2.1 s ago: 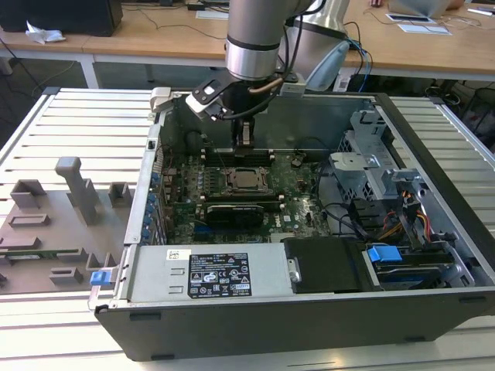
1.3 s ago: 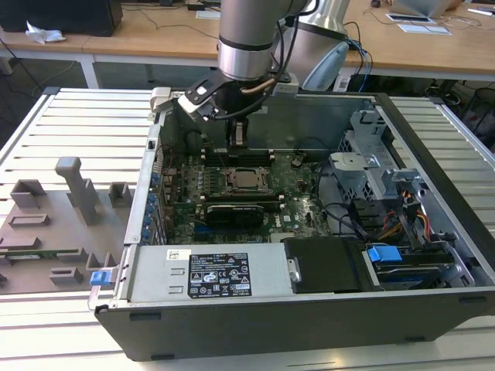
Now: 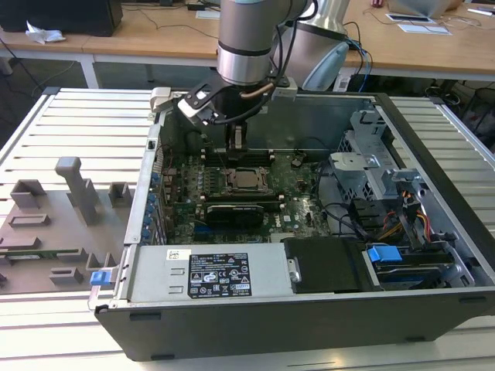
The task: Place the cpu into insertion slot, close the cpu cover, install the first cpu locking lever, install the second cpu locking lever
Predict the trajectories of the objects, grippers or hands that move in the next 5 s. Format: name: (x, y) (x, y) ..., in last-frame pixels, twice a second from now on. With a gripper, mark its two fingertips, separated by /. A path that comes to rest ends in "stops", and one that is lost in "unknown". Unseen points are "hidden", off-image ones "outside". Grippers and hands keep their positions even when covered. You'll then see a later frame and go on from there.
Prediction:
metal cpu locking lever: (258, 179) (258, 179) (258, 179) (258, 179) (252, 181) (244, 185) stops
gripper: (232, 167)/(232, 167) (231, 169)/(231, 169) (231, 172)/(231, 172) (231, 176)/(231, 176) (231, 179)/(230, 178) (235, 180)/(235, 180) (244, 180)/(244, 180) (249, 176)/(249, 176) (249, 174)/(249, 173) (250, 171)/(250, 171) (250, 168)/(250, 168)

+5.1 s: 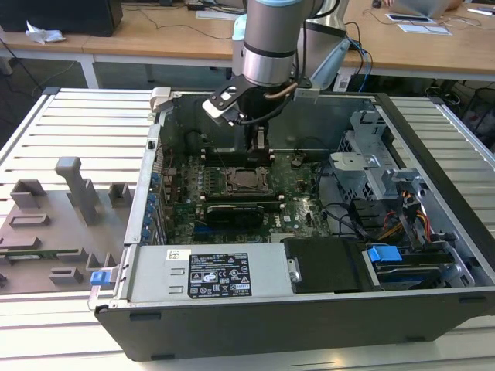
gripper: (250, 167)/(250, 167) (250, 164)/(250, 164) (251, 160)/(251, 160) (251, 155)/(251, 155) (252, 152)/(252, 152) (252, 148)/(252, 148) (252, 143)/(252, 143) stops

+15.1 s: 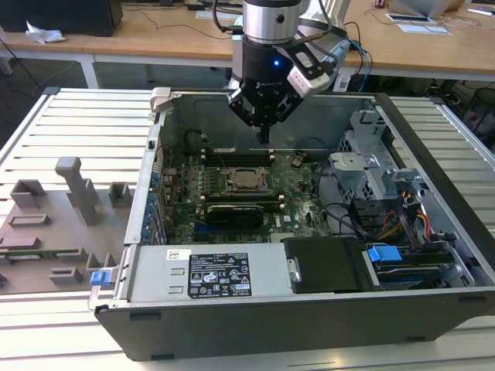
gripper: (263, 142)/(263, 142) (263, 142)/(262, 142) (259, 143)/(258, 143) (258, 143)/(258, 143) (258, 143)/(258, 143) (258, 143)/(258, 143) (255, 144)/(255, 144) (251, 144)/(251, 144) (247, 144)/(246, 144) (239, 144)/(239, 144) (229, 144)/(228, 144)

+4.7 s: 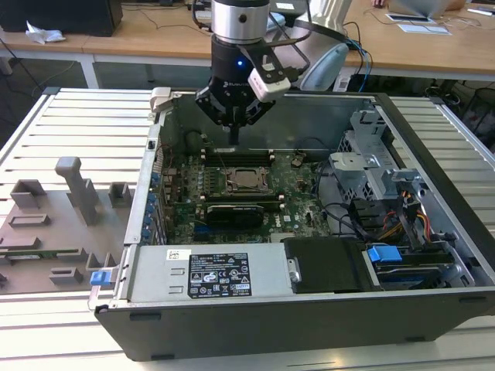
gripper: (234, 144)/(234, 144) (224, 144)/(223, 144) (213, 143)/(212, 143) (206, 143)/(206, 143) (200, 143)/(199, 143) (196, 143)/(195, 143) (192, 144)/(191, 144) (192, 147)/(191, 147) (195, 145)/(195, 145) (199, 143)/(198, 143) (203, 145)/(202, 145)

